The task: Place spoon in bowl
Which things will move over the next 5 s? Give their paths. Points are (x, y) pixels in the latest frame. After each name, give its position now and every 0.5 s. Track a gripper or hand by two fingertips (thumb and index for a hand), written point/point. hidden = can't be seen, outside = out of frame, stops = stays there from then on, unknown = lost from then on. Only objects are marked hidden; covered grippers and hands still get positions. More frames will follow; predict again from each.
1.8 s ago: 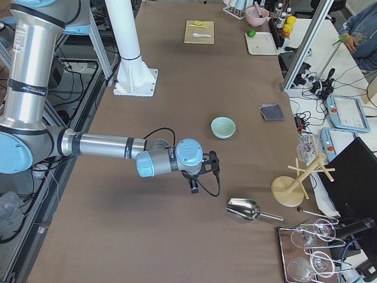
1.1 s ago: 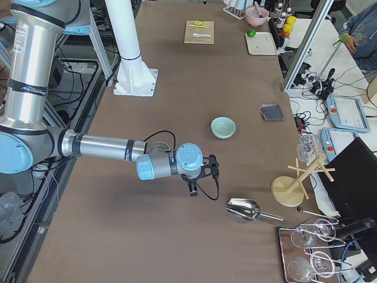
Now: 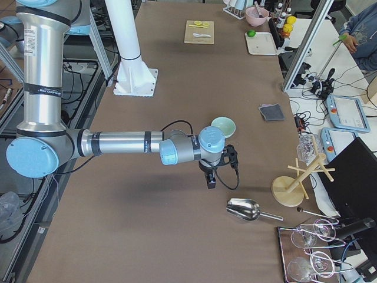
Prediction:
light green bowl: (223, 127) (223, 127) (223, 127) (223, 127) (223, 127) (223, 127) (223, 127) (223, 127) (223, 125) (223, 123) (221, 119)
human hand: (358, 44)/(356, 51) (357, 40)/(354, 47) (355, 37)/(352, 43) outside outside outside outside outside outside outside outside
robot's left gripper: outside/(203, 4) outside/(203, 3) outside/(203, 3) outside/(203, 4) outside/(204, 4) (208, 1)/(205, 5) (208, 6)/(206, 10) (207, 7)/(206, 11) (207, 7)/(205, 11) (206, 9)/(205, 12) (205, 14)/(205, 18)
robot's right gripper: (205, 165)/(209, 184) (202, 163)/(206, 182) (200, 159)/(204, 178) (201, 155)/(208, 173) (201, 148)/(208, 166) (208, 133)/(212, 149) (216, 128)/(218, 141) (220, 128)/(222, 140) (221, 132)/(223, 142) (221, 135)/(222, 140) (224, 129)/(224, 130)

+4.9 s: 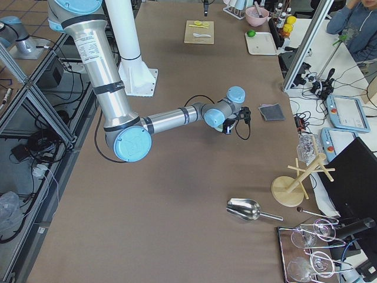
light green bowl: (223, 122) (212, 104) (202, 87) (195, 83) (193, 82) stops
white spoon: (201, 35) (201, 35) (201, 35) (201, 35) (201, 35) (201, 35) (201, 35) (201, 34) (200, 46) (198, 58) (196, 70)
robot's left gripper: (205, 13)/(205, 17) (204, 20)/(204, 23) (204, 25)/(204, 29) (204, 30)/(204, 34) (206, 33)/(205, 37) (205, 35)/(204, 39) (204, 37)/(204, 38) (205, 37)/(205, 37) (210, 40)/(210, 41) (206, 55)/(206, 56) (201, 72)/(201, 72)
robot's right gripper: (223, 131)/(223, 132) (216, 109)/(216, 110) (200, 94)/(200, 95) (193, 90)/(193, 91) (191, 90)/(191, 90) (190, 88)/(190, 89) (191, 82)/(191, 89) (193, 75)/(191, 87) (200, 82)/(198, 95) (206, 101)/(206, 115) (205, 119)/(207, 133)

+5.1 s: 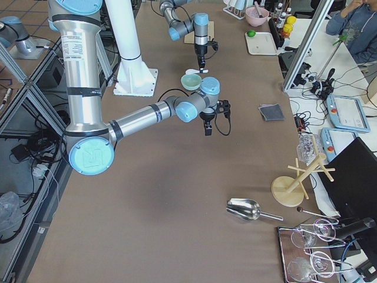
white spoon: (196, 71) (196, 75) (196, 78) stops
robot's left gripper: (200, 73)/(201, 73) (199, 72)/(200, 76) (203, 52)/(202, 58) (210, 27)/(207, 33) (208, 10)/(204, 15) (206, 3)/(203, 8) (207, 0)/(205, 5) stops
robot's right gripper: (205, 120)/(207, 134) (204, 124)/(206, 138) (204, 129)/(207, 144) (205, 139)/(208, 155) (202, 153)/(207, 170) (202, 160)/(207, 178) (202, 161)/(207, 180) (199, 165)/(204, 184) stops

